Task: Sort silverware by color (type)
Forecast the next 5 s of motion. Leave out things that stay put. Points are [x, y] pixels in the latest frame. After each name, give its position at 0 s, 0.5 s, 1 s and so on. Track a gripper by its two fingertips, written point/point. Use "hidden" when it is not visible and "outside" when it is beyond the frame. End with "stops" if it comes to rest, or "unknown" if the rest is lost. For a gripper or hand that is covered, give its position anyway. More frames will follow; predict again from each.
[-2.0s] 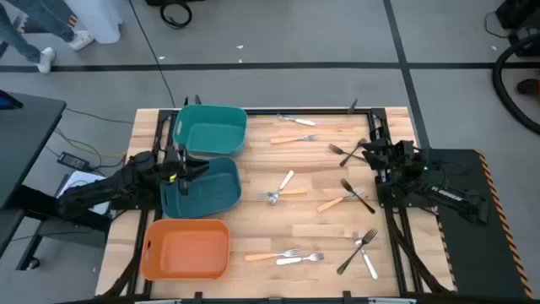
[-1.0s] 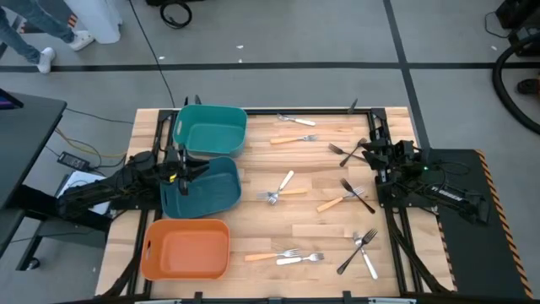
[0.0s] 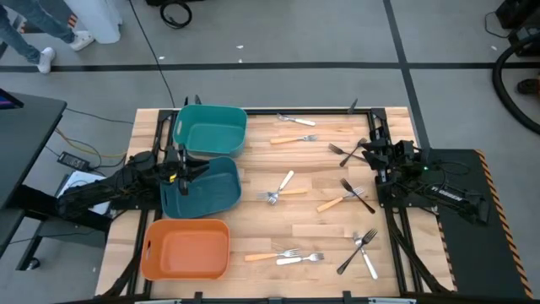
robot's left gripper: [209, 163]/[210, 167] [209, 163]/[210, 167] [209, 163]/[210, 167] [208, 157]/[209, 161] [208, 157]/[208, 160] [207, 154]/[207, 158] [199, 141]/[200, 144] [198, 138]/[199, 141] [199, 139]/[201, 141] [192, 132]/[193, 133] [193, 120]/[195, 123]
robot's right gripper: [362, 150]/[362, 143] [362, 150]/[362, 143] [362, 150]/[362, 143] [363, 150]/[362, 143] [384, 124]/[383, 119] [385, 124]/[384, 119] [385, 122]/[384, 118] [382, 123]/[382, 118] [373, 118]/[373, 115] [369, 118]/[369, 115] [340, 118]/[341, 114]

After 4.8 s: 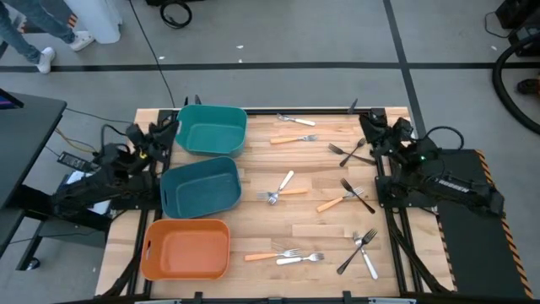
robot's left gripper: [180, 120]/[181, 122] [209, 118]/[212, 122] [216, 116]/[219, 120] [216, 116]/[219, 120] [216, 116]/[219, 120] [216, 117]/[219, 121] [216, 119]/[219, 123] [216, 120]/[219, 124] [224, 126]/[228, 130] stops
robot's right gripper: [357, 117]/[358, 113] [319, 117]/[321, 112] [301, 122]/[304, 117] [288, 118]/[292, 114] [281, 124]/[283, 119] [285, 133]/[286, 128] [291, 134]/[291, 129] [296, 136]/[296, 131] [301, 142]/[300, 137] stops

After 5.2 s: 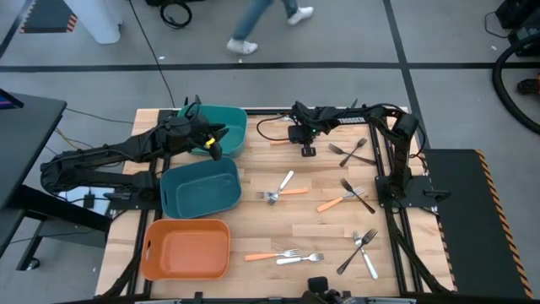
orange-handled fork: [294, 140] [283, 124] [272, 108] [262, 92] [250, 96] [240, 101] [235, 111] [234, 113] [233, 114] [231, 113] [218, 140]
robot's left gripper: [226, 125]/[229, 129] [226, 125]/[229, 129] [225, 125]/[228, 128] [226, 118]/[229, 122] [227, 114]/[230, 117] [229, 111]/[234, 118] [230, 107]/[234, 115] [231, 107]/[235, 115] [239, 107]/[241, 113] [240, 111]/[241, 113] [228, 137]/[228, 139]
robot's right gripper: [300, 140]/[300, 140] [300, 134]/[299, 134] [291, 123]/[291, 123] [267, 96]/[267, 96] [256, 102]/[256, 102] [247, 109]/[247, 109] [242, 116]/[242, 116] [241, 120]/[241, 119] [240, 122]/[240, 122] [240, 121]/[240, 118] [251, 122]/[251, 117]

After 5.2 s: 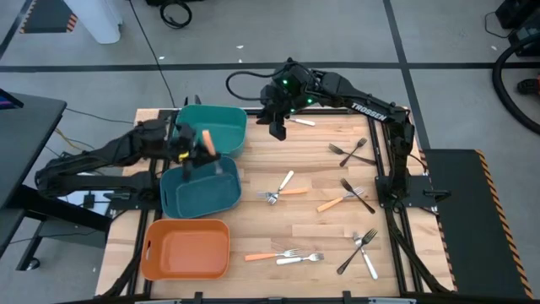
orange-handled fork: [213, 152] [196, 181] [196, 193] [203, 202] stops
robot's left gripper: [219, 158]/[219, 160] [198, 184]/[199, 186] [200, 191]/[200, 195] [206, 190]/[207, 196] [221, 177]/[223, 183] [221, 177]/[224, 182] [226, 175]/[228, 180] [226, 174]/[228, 179] [226, 174]/[228, 179] [226, 172]/[228, 177] [225, 168]/[228, 173]
robot's right gripper: [257, 124]/[257, 119] [259, 125]/[259, 120] [260, 121]/[261, 116] [280, 118]/[281, 113] [284, 95]/[285, 90] [293, 100]/[295, 96] [301, 112]/[303, 109] [302, 116]/[305, 113] [304, 124]/[306, 121] [303, 124]/[305, 121] [307, 128]/[309, 125]

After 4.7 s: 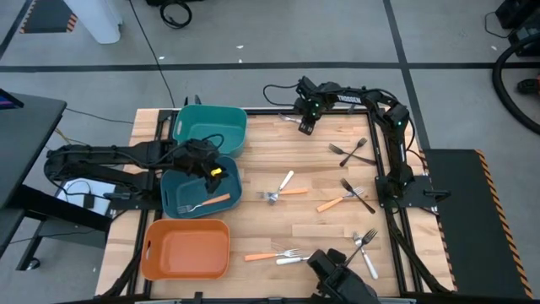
white-handled fork: [297, 121] [299, 123] [299, 125] [299, 129] [299, 130] [299, 131] [299, 131] [301, 131] [298, 131] [284, 126] [277, 124]
robot's left gripper: [226, 170]/[228, 175] [225, 168]/[228, 173] [225, 168]/[228, 173] [225, 168]/[228, 173] [225, 168]/[228, 173] [225, 168]/[228, 173] [226, 168]/[228, 173] [226, 168]/[228, 173] [226, 168]/[228, 173] [231, 159]/[235, 162] [238, 130]/[241, 131]
robot's right gripper: [305, 126]/[307, 123] [307, 128]/[308, 127] [307, 130]/[307, 130] [306, 133]/[307, 132] [306, 134]/[310, 130] [297, 132]/[301, 125] [301, 136]/[306, 130] [304, 136]/[307, 133] [304, 137]/[305, 136] [289, 122]/[289, 122] [277, 115]/[277, 115]

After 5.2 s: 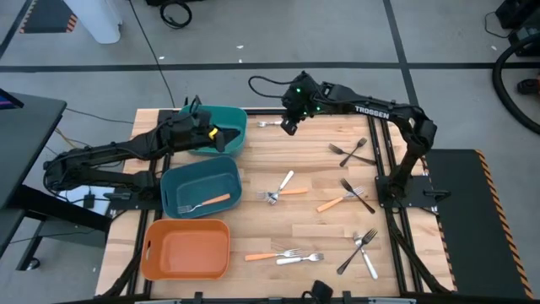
robot's left gripper: [237, 131]/[240, 132] [237, 132]/[240, 135] [240, 125]/[244, 128] [259, 111]/[263, 115] [277, 105]/[280, 109] [277, 119]/[280, 123] [273, 121]/[276, 124] [266, 125]/[269, 128] [263, 120]/[267, 121] [265, 121]/[267, 121] [269, 125]/[269, 125]
robot's right gripper: [283, 120]/[283, 119] [292, 130]/[294, 126] [290, 126]/[292, 122] [285, 104]/[288, 100] [293, 109]/[296, 104] [297, 113]/[300, 109] [296, 115]/[298, 111] [291, 111]/[294, 107] stops

